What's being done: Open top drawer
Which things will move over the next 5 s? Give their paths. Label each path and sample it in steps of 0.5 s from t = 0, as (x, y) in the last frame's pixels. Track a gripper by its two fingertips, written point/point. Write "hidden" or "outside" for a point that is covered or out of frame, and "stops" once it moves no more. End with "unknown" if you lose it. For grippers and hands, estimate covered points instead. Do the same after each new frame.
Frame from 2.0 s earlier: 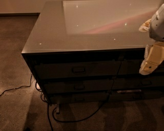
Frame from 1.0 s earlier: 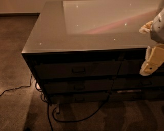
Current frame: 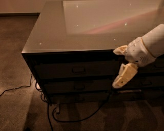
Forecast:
robot gripper with yellow fingers: (114, 52)/(114, 86) (102, 55)/(101, 89) (97, 57)/(95, 92) (96, 59)/(93, 94) (93, 68)/(89, 99) (91, 66)/(86, 93) (90, 59)/(84, 81) (91, 60)/(85, 83) (93, 64)/(86, 85) (96, 64)/(87, 83) (97, 62)/(87, 80)

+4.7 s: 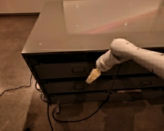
gray drawer with metal handle: (78, 69) (78, 69) (78, 69) (78, 69) (78, 69) (78, 71) (78, 73) (78, 74) (78, 75) (78, 77) (79, 81)
green chip bag: hidden hidden hidden hidden hidden hidden hidden (78, 57) (78, 59) (78, 62) (79, 67)
robot gripper with yellow fingers: (97, 63)/(87, 82) (97, 61)/(87, 78) (95, 60)/(86, 77) (94, 60)/(85, 77) (91, 63)/(83, 78) (89, 66)/(85, 74) (89, 67)/(86, 73) (89, 68)/(86, 75) (89, 69)/(86, 77) (90, 71)/(87, 81) (91, 73)/(89, 90)

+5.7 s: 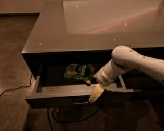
gray drawer with metal handle: (79, 85) (79, 86) (79, 86) (79, 86) (79, 86) (79, 86) (79, 86) (80, 89) (80, 91) (80, 93) (80, 94)
green chip bag: (79, 73) (79, 74) (79, 74) (79, 74) (79, 74) (79, 74) (79, 74) (80, 77) (80, 80) (80, 83) (80, 84)
robot gripper with yellow fingers: (94, 77)/(91, 101) (92, 72)/(89, 97) (91, 73)/(88, 90) (90, 76)/(89, 83) (90, 80)/(90, 82) (92, 84)/(92, 86) (94, 87)/(95, 90) (95, 91)/(96, 93) (96, 95)/(97, 97) (95, 99)/(96, 102) (94, 101)/(96, 104)

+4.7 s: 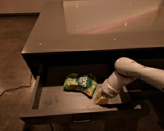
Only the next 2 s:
robot gripper with yellow fingers: (94, 101)/(96, 104) (95, 101)/(96, 104) (96, 101)/(97, 104) (96, 99)/(96, 105) (96, 97)/(96, 106)

